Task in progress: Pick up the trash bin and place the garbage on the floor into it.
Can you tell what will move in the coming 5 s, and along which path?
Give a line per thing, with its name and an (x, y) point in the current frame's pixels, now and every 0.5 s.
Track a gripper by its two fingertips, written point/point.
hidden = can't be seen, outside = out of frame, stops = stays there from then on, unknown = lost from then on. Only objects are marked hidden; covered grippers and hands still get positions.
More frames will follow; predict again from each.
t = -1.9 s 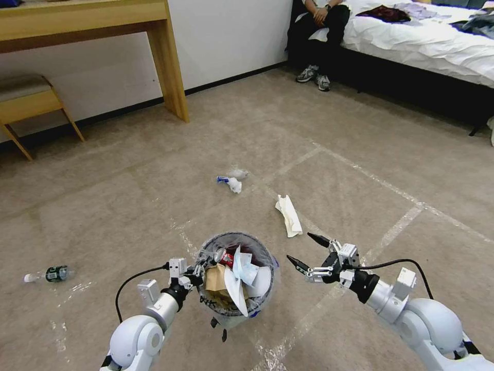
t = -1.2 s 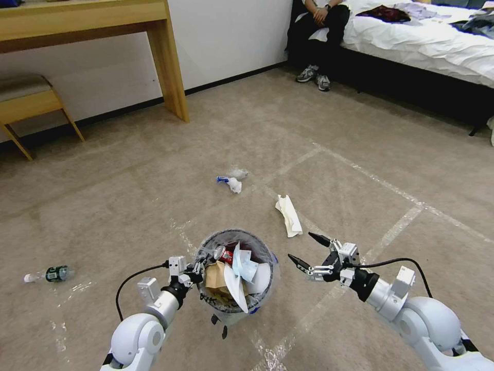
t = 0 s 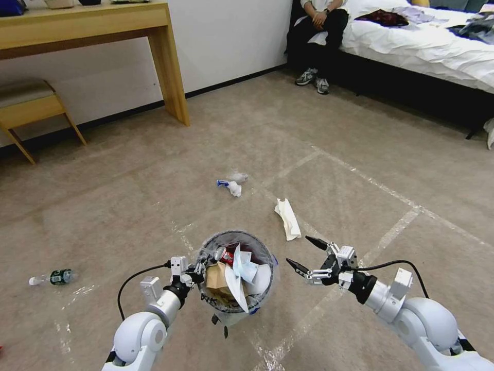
lined trash bin: (235, 275) (235, 273) (235, 273) (235, 273) (235, 272) (235, 272) (236, 271) (236, 269) (233, 265) (228, 260) (224, 257)
white paper towel: (288, 220) (288, 220) (288, 220) (291, 231) (293, 241) (293, 240) (293, 247) (295, 256) stops
robot's left gripper: (208, 256)/(208, 256) (207, 254)/(207, 254) (206, 253)/(207, 253) (207, 253)/(207, 253) (207, 252)/(208, 252) (207, 251)/(207, 251) (208, 251)/(208, 251) (207, 250)/(208, 250) (205, 246)/(205, 246) (200, 245)/(201, 245) (195, 241)/(196, 241)
robot's right gripper: (308, 238)/(289, 260) (309, 238)/(290, 260) (307, 241)/(289, 263) (307, 240)/(290, 263) (307, 240)/(289, 263) (306, 240)/(289, 263) (305, 241)/(289, 264) (307, 240)/(290, 263) (309, 233)/(291, 253) (308, 236)/(290, 250) (306, 245)/(288, 254)

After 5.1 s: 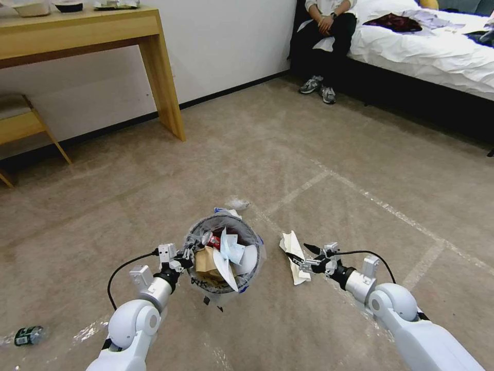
robot's right gripper: (306, 245)/(289, 253) (307, 249)/(289, 257) (307, 250)/(290, 258) (308, 249)/(290, 257) (306, 247)/(289, 254) (304, 246)/(287, 253) (303, 248)/(286, 255) (306, 249)/(288, 255) (306, 253)/(287, 258) (298, 256)/(279, 260) (294, 255)/(275, 259)

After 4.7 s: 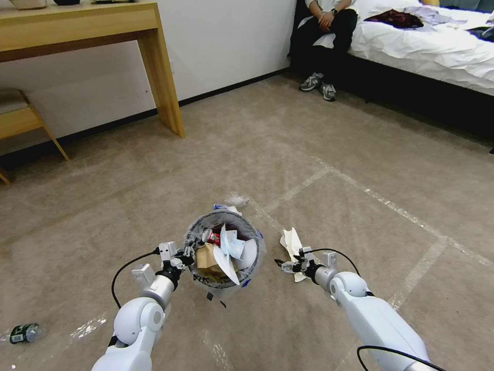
lined trash bin: (222, 253) (224, 254) (225, 254) (226, 255) (227, 257) stops
robot's right gripper: (295, 256)/(276, 259) (296, 255)/(277, 258) (302, 255)/(283, 258) (304, 254)/(285, 258) (301, 255)/(281, 259) (304, 257)/(284, 261) (306, 257)/(286, 261) (304, 258)/(288, 261) (300, 260)/(295, 261) (299, 260)/(299, 260) (302, 258)/(302, 258)

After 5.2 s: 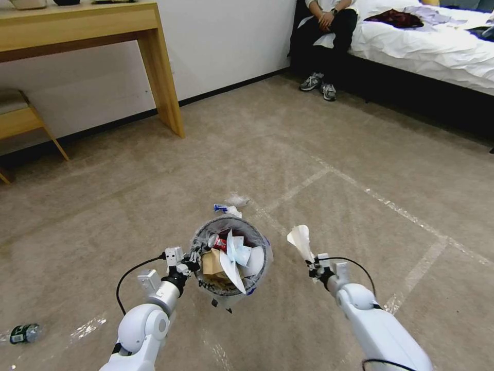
lined trash bin: (231, 260) (235, 267) (240, 272) (244, 277) (246, 279) (248, 281) (250, 284) (252, 283) stops
white paper towel: (303, 248) (313, 213) (297, 188) (275, 187) (256, 199) (237, 212) (234, 224) (234, 230) (234, 238) (235, 239) (233, 246)
robot's left gripper: (201, 244)/(201, 244) (205, 250)/(205, 250) (211, 253)/(211, 253) (215, 256)/(215, 256) (217, 257)/(217, 257) (221, 260)/(221, 260) (222, 261)/(222, 261) (225, 259)/(225, 259) (225, 256)/(225, 256) (223, 252)/(224, 252) (223, 252)/(223, 252)
robot's right gripper: (308, 260)/(308, 260) (317, 228)/(317, 228) (300, 210)/(299, 210) (281, 204)/(281, 204) (261, 216)/(261, 216) (246, 239)/(246, 239) (245, 246)/(245, 246) (245, 251)/(245, 252) (246, 258)/(246, 258) (247, 258)/(247, 258) (254, 250)/(243, 262)

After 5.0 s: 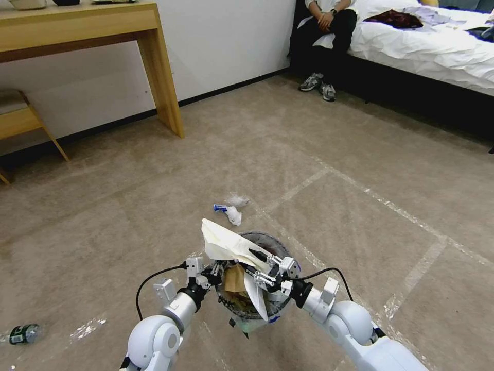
lined trash bin: (253, 279) (245, 271) (245, 270) (245, 270) (242, 269) (237, 268) (233, 267) (231, 266) stops
white paper towel: (233, 246) (232, 246) (232, 248) (232, 248) (227, 248) (222, 247) (219, 246) (217, 245) stops
robot's left gripper: (223, 252)/(223, 252) (216, 250)/(216, 250) (217, 251)/(217, 251) (216, 252)/(217, 252) (214, 252)/(214, 252) (210, 253)/(210, 253) (203, 250)/(204, 250) stops
robot's right gripper: (254, 250)/(243, 262) (262, 245)/(243, 268) (259, 241)/(239, 266) (256, 239)/(236, 266) (265, 225)/(245, 250) (277, 213)/(255, 235) (277, 214)/(255, 234) (281, 209)/(259, 226) stops

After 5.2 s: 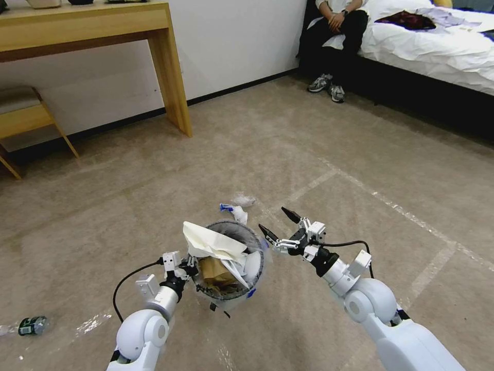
lined trash bin: (226, 264) (222, 260) (225, 262) (226, 262) (222, 259) (209, 257) (195, 258) (188, 259) (181, 260) stops
white paper towel: (212, 243) (208, 240) (211, 241) (212, 242) (208, 240) (192, 239) (177, 240) (170, 241) (163, 243) (164, 240) (165, 243)
robot's left gripper: (197, 248)/(198, 248) (195, 245)/(195, 245) (197, 246)/(198, 246) (198, 247)/(198, 247) (194, 245)/(195, 245) (177, 243)/(178, 243) (157, 248)/(157, 248) (148, 249)/(148, 249) (148, 250)/(149, 250) (150, 246)/(151, 246) (151, 250)/(152, 250)
robot's right gripper: (284, 209)/(262, 226) (286, 209)/(264, 227) (284, 212)/(264, 230) (284, 213)/(263, 231) (284, 213)/(263, 231) (283, 216)/(262, 235) (276, 225)/(256, 244) (271, 235)/(251, 252) (266, 236)/(247, 253) (271, 239)/(252, 254) (273, 246)/(254, 260)

